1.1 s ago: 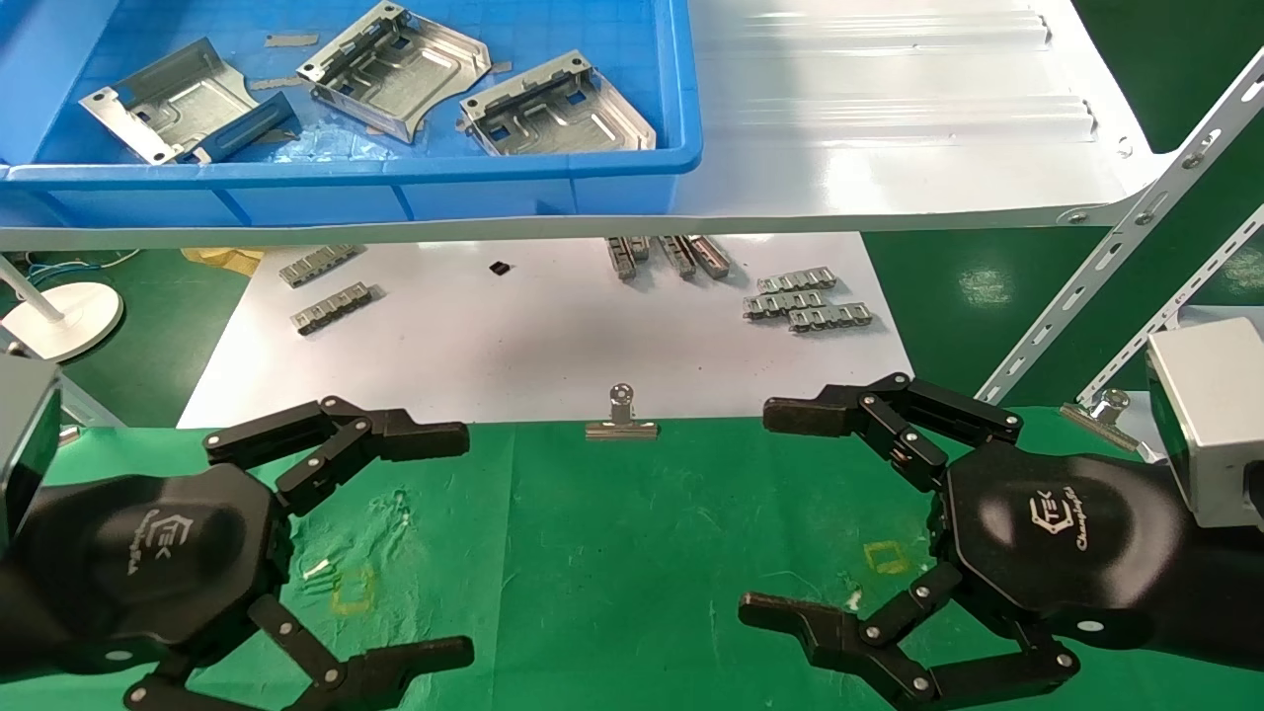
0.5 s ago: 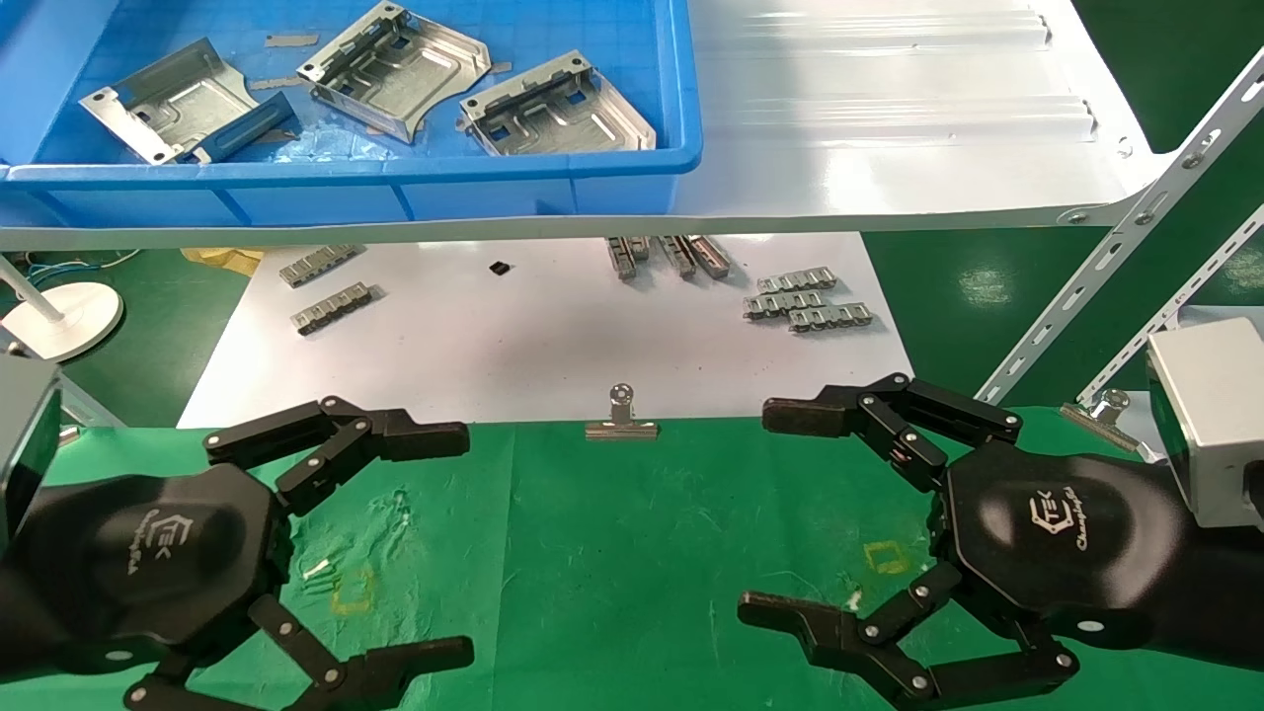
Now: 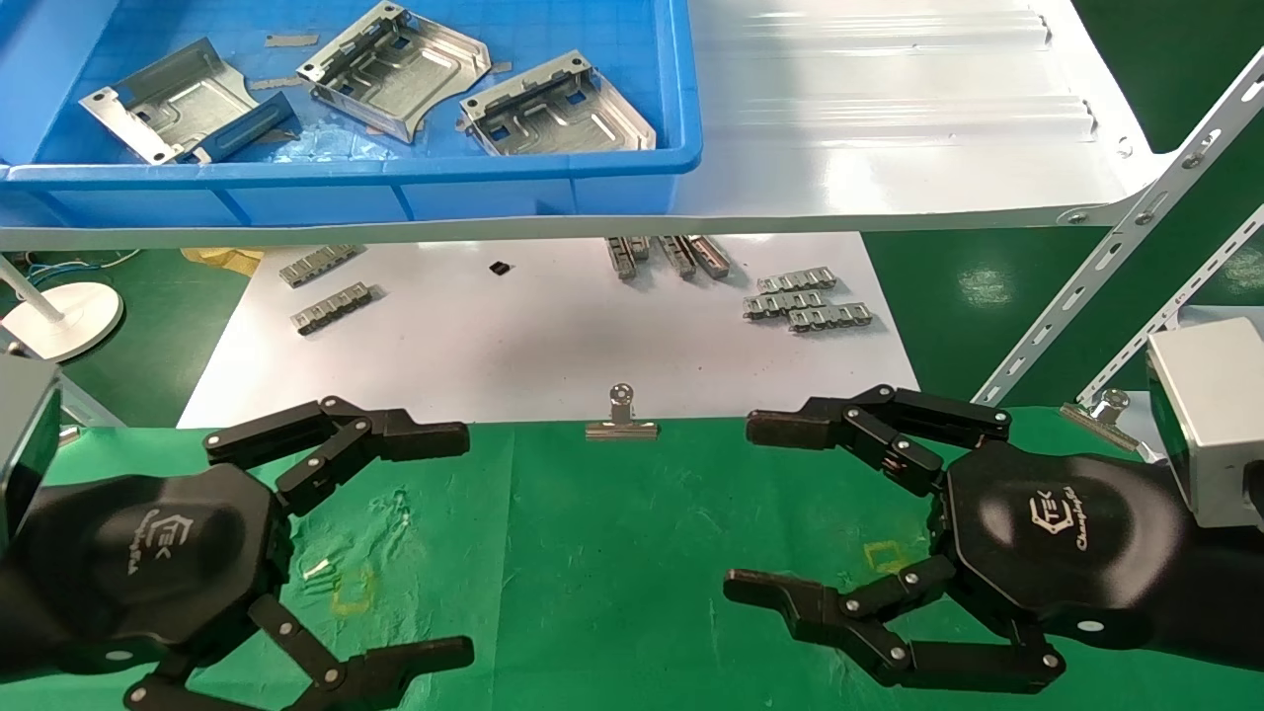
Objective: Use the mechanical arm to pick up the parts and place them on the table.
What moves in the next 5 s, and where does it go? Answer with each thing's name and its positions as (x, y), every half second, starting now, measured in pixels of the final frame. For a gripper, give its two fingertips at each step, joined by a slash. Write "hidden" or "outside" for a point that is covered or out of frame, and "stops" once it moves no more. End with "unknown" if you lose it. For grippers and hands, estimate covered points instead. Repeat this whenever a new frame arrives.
stamped metal bracket: (395, 71) (395, 71) (395, 71) (395, 71) (395, 71) (395, 71) (395, 71) (403, 76) (408, 55) (412, 27) (415, 70)
robot's left gripper: (462, 622)/(459, 451) (462, 622)/(459, 451) (462, 622)/(459, 451) (456, 577)/(449, 411) (420, 178)/(372, 72) (406, 16)/outside (409, 22)/outside (414, 36)/outside (389, 36)/(362, 18) (383, 3)/outside outside
robot's right gripper: (739, 584)/(750, 423) (722, 538)/(730, 455) (719, 505)/(721, 483) (719, 498)/(720, 489) (719, 498)/(720, 489) (719, 498)/(720, 489) (719, 508)/(722, 480) (724, 546)/(733, 449) (742, 590)/(754, 420) (752, 607)/(764, 410) (752, 608)/(764, 410)

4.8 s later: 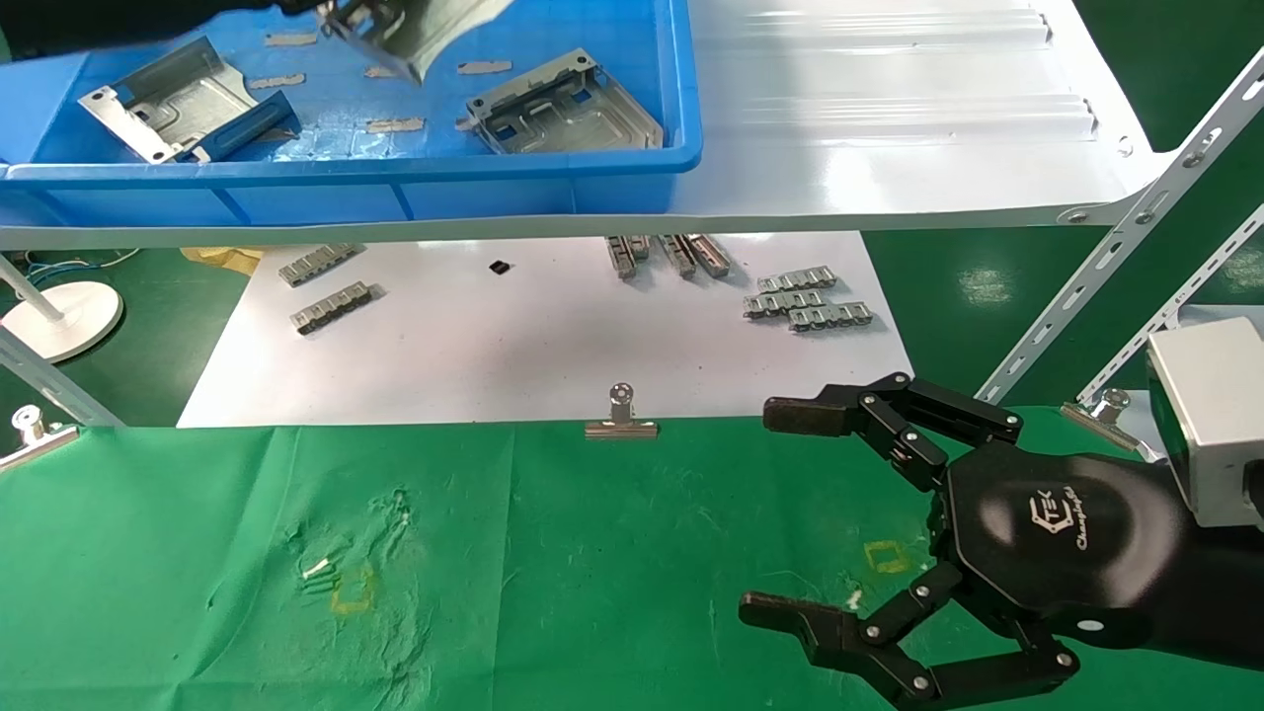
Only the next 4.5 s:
stamped metal bracket: (415, 10) (416, 159) (381, 357) (354, 536) (359, 584) stops
robot's left gripper: outside (439, 56)/(432, 40) (373, 312)/(371, 295) (375, 488)/(377, 474) (366, 518)/(368, 503) (363, 460)/(361, 426) (363, 439)/(349, 373) (391, 454)/(373, 363) (423, 467)/(403, 364) (445, 504)/(429, 382)

